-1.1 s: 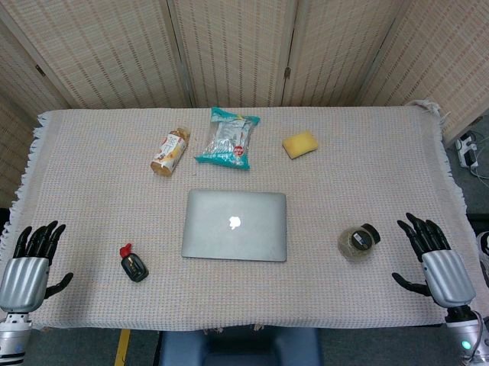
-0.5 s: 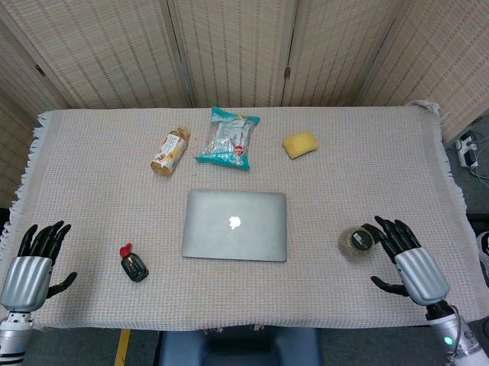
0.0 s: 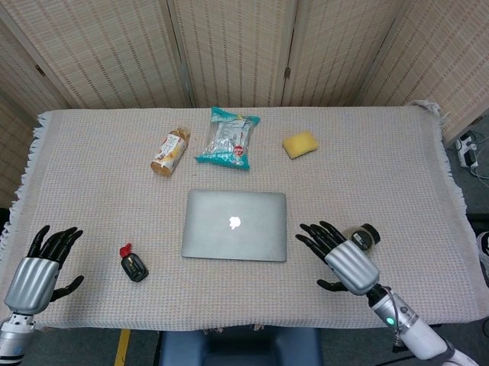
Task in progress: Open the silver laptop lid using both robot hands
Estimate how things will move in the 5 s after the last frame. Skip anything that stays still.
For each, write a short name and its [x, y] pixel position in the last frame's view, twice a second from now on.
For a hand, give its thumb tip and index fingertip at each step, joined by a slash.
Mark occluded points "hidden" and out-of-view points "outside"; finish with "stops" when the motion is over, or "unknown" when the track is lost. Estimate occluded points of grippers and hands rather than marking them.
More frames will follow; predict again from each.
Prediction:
silver laptop: [235, 225] [235, 225] [235, 225] [235, 225] [233, 222] [232, 216] [231, 215] [231, 214] [231, 213] [231, 212] [231, 209]
left robot hand: [83, 277]/[82, 231] [97, 276]/[102, 233] [102, 275]/[109, 232] [102, 274]/[109, 231] [102, 274]/[108, 231] [109, 275]/[118, 235] [151, 284]/[169, 256] [180, 277]/[204, 256] [188, 264]/[208, 243] [189, 256]/[210, 235] [189, 255]/[210, 233]
right robot hand: [318, 281]/[296, 236] [266, 273]/[238, 234] [237, 267]/[207, 231] [232, 264]/[202, 229] [228, 259]/[202, 227] [223, 249]/[200, 226] [221, 242]/[199, 221] [221, 238]/[198, 216] [220, 237]/[198, 215] [221, 236]/[199, 214] [223, 235]/[202, 213]

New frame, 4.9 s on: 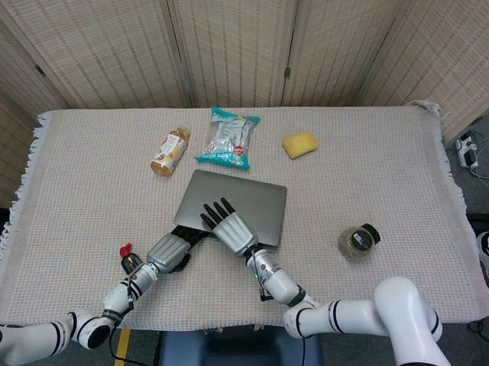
silver laptop: [231, 210] [230, 208] [230, 207] [233, 205] [238, 202] [238, 195] [238, 189] [238, 184] stops
left robot hand: [189, 255]/[210, 233] [189, 255]/[209, 233] [188, 255]/[206, 234] [188, 255]/[206, 235] [189, 255]/[208, 235] [189, 256]/[208, 236] [189, 256]/[208, 236] [189, 256]/[208, 236] [190, 257]/[209, 236] [182, 247]/[200, 223] [125, 230]/[136, 199]
right robot hand: [222, 236]/[201, 214] [227, 233]/[209, 210] [233, 221]/[216, 195] [244, 198]/[228, 169] [253, 177]/[240, 145] [259, 160]/[249, 127] [266, 150]/[258, 115] [275, 141]/[271, 105] [283, 135]/[281, 98] [280, 143]/[270, 110] [329, 189]/[318, 152]

